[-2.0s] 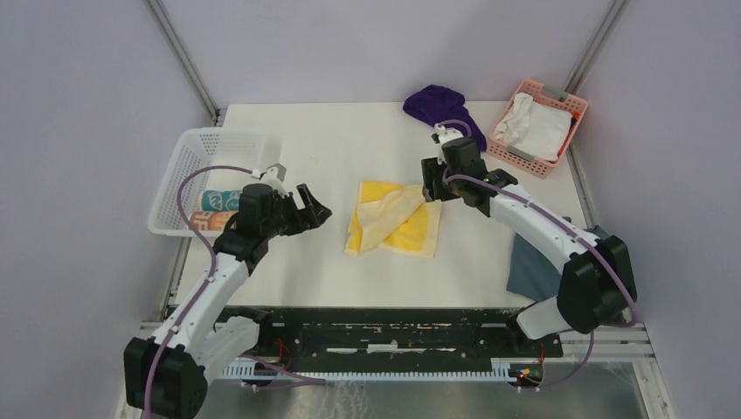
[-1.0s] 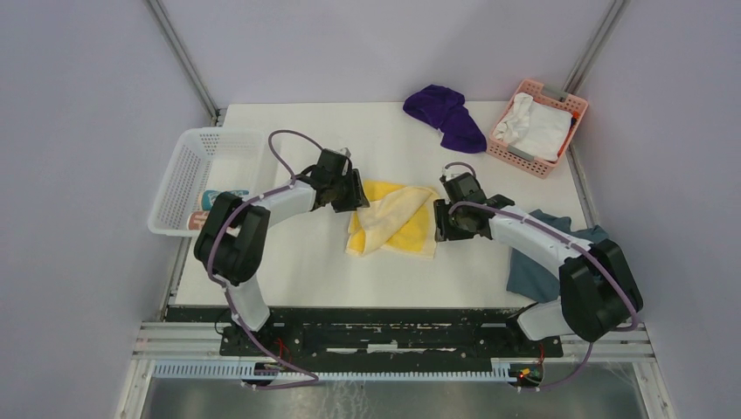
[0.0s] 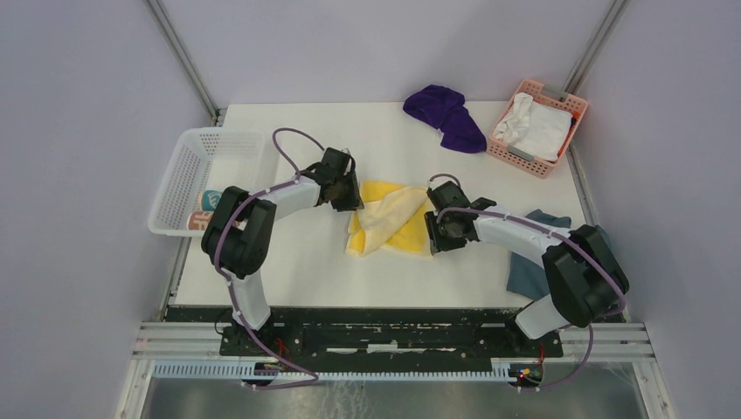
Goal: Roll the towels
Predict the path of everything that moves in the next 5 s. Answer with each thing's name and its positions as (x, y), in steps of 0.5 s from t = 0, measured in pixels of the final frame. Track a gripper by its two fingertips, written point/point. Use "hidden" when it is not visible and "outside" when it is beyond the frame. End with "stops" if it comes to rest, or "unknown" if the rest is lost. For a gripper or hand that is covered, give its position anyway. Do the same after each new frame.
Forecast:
yellow towel: (394, 219) (394, 219) (394, 219) (394, 219) (395, 215) (385, 172) (378, 221) (390, 219) (392, 209) (394, 219) (396, 231)
robot's left gripper: (358, 208)/(363, 206) (363, 207)/(363, 207) (363, 200)/(363, 200) (362, 200)/(362, 200) (347, 181)/(347, 181) (294, 136)/(294, 136) (286, 178)/(286, 178) (304, 183)/(304, 183) (309, 173)/(309, 173) (309, 185)/(309, 185) (309, 217)/(309, 217)
robot's right gripper: (432, 250)/(443, 248) (431, 252)/(441, 250) (429, 248)/(439, 248) (430, 252)/(435, 252) (453, 234)/(453, 234) (499, 177)/(499, 177) (490, 199)/(490, 199) (472, 184)/(472, 184) (469, 171)/(469, 171) (478, 185)/(478, 185) (482, 219)/(482, 219)

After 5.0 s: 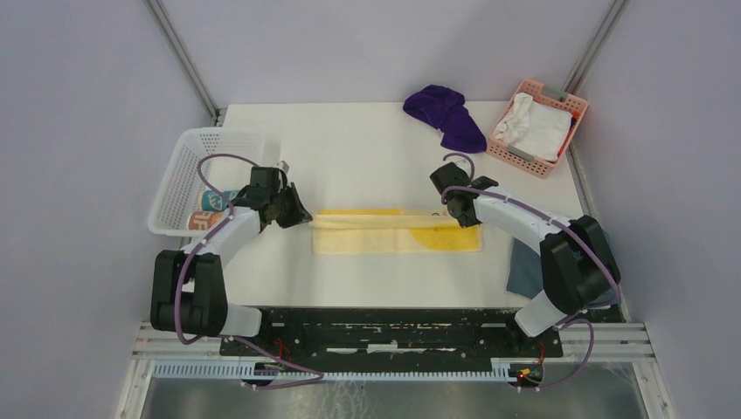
yellow towel: (396, 231) (396, 234) (398, 238) (398, 240) (396, 240) (396, 240) (396, 240) (394, 241) (392, 244) (390, 246) (388, 249)
robot's left gripper: (309, 217)/(309, 217) (309, 223)/(309, 223) (312, 232)/(312, 232) (307, 249)/(314, 244) (305, 248)/(314, 240) (314, 241)/(323, 235) (315, 241)/(321, 236) (311, 242)/(318, 237) (305, 239)/(312, 234) (302, 236)/(308, 231) (300, 227)/(310, 221)
robot's right gripper: (482, 219)/(482, 219) (482, 225)/(482, 225) (485, 230)/(485, 230) (481, 244)/(496, 243) (475, 237)/(497, 238) (478, 236)/(495, 241) (475, 238)/(488, 245) (474, 236)/(478, 238) (480, 246)/(480, 246) (474, 276)/(474, 276) (472, 238)/(482, 244)

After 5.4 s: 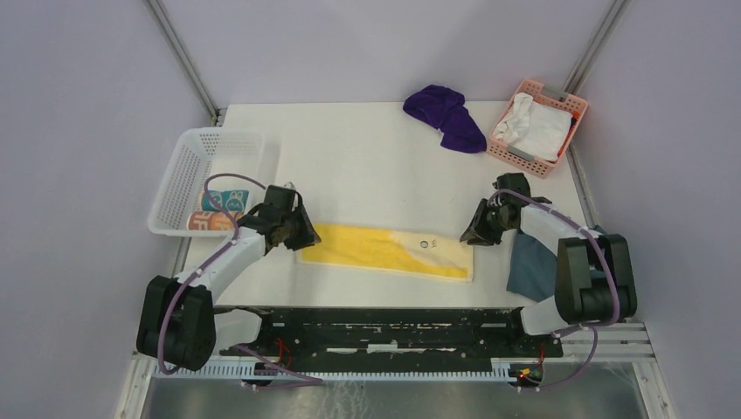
yellow towel: (387, 251) (388, 239) (389, 228) (389, 228) (394, 228) (404, 227) (405, 227) (392, 229) stops
robot's left gripper: (313, 242)/(319, 239) (310, 243)/(314, 240) (312, 239)/(318, 235) (311, 239)/(317, 235) (310, 239)/(318, 234) (311, 224)/(321, 218) (324, 227)/(333, 220) (336, 231)/(344, 225) (343, 236)/(347, 234) stops
robot's right gripper: (462, 238)/(467, 241) (463, 211)/(467, 214) (468, 208)/(481, 212) (462, 232)/(476, 234) (472, 237)/(472, 237) (506, 215)/(506, 215) (436, 211)/(436, 211) (384, 223)/(384, 223) (371, 228)/(371, 228) (365, 228)/(365, 228) (362, 233)/(362, 233)

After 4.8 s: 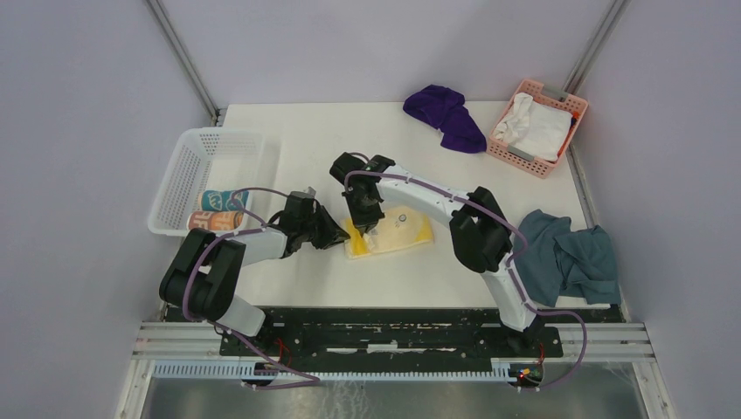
robot's left gripper: (346, 238)/(349, 236) (346, 238)/(349, 236) (347, 238)/(349, 236) (338, 238)/(344, 234) (343, 218)/(351, 214) (355, 247)/(358, 245) (351, 219)/(356, 215) (348, 236)/(350, 233) (346, 216)/(349, 212) (357, 184)/(365, 180) (360, 209)/(367, 207)
robot's right gripper: (363, 232)/(363, 232) (359, 232)/(359, 232) (354, 237)/(354, 237) (355, 236)/(368, 234) (406, 225)/(420, 225) (410, 233)/(418, 236) (409, 208)/(415, 212) (404, 207)/(409, 212) (411, 214)/(416, 219) (404, 240)/(413, 242) (381, 214)/(389, 215)

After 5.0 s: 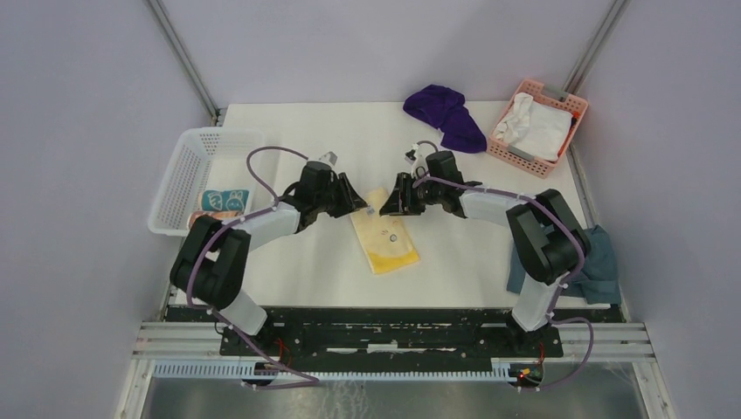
robot's left gripper: (359, 207)/(365, 204) (374, 197)/(380, 195) (366, 190)/(373, 187) (371, 240)/(378, 238) (362, 228)/(370, 225) (331, 242)/(352, 231) (325, 247)/(345, 231) (327, 253)/(345, 235) (340, 260)/(353, 242) (356, 253)/(365, 240) (351, 246)/(354, 243)
robot's right gripper: (381, 211)/(389, 212) (391, 221)/(398, 224) (393, 194)/(400, 197) (405, 198)/(412, 203) (400, 199)/(412, 202) (390, 250)/(402, 239) (386, 266)/(394, 252) (389, 259)/(391, 256) (384, 257)/(384, 257) stops

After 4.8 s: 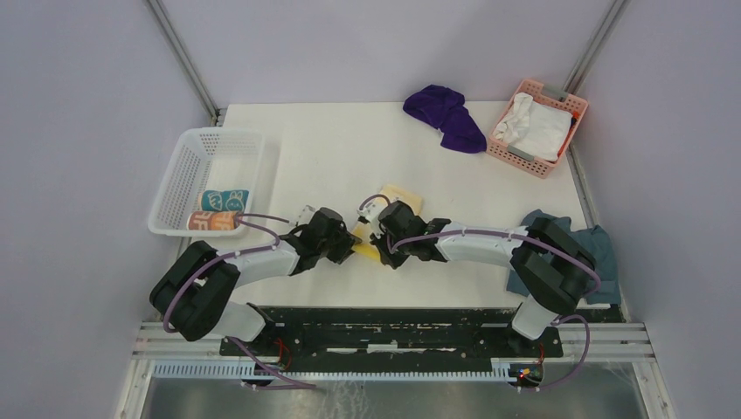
robot's left gripper: (353, 248)/(359, 239) (353, 242)/(354, 241) (354, 244)/(355, 243) (351, 245)/(356, 238) (333, 252)/(343, 235) (340, 261)/(350, 246) (352, 252)/(360, 242) (359, 246)/(364, 239) (361, 245)/(366, 238) (360, 245)/(368, 234) (347, 248)/(356, 235)
robot's right gripper: (383, 259)/(383, 259) (377, 262)/(383, 254) (371, 264)/(379, 253) (375, 259)/(375, 259) (372, 258)/(372, 258) (371, 257)/(371, 257) (370, 256)/(373, 256) (376, 246)/(383, 242) (374, 256)/(380, 252) (379, 255)/(386, 249) (377, 250)/(383, 248)

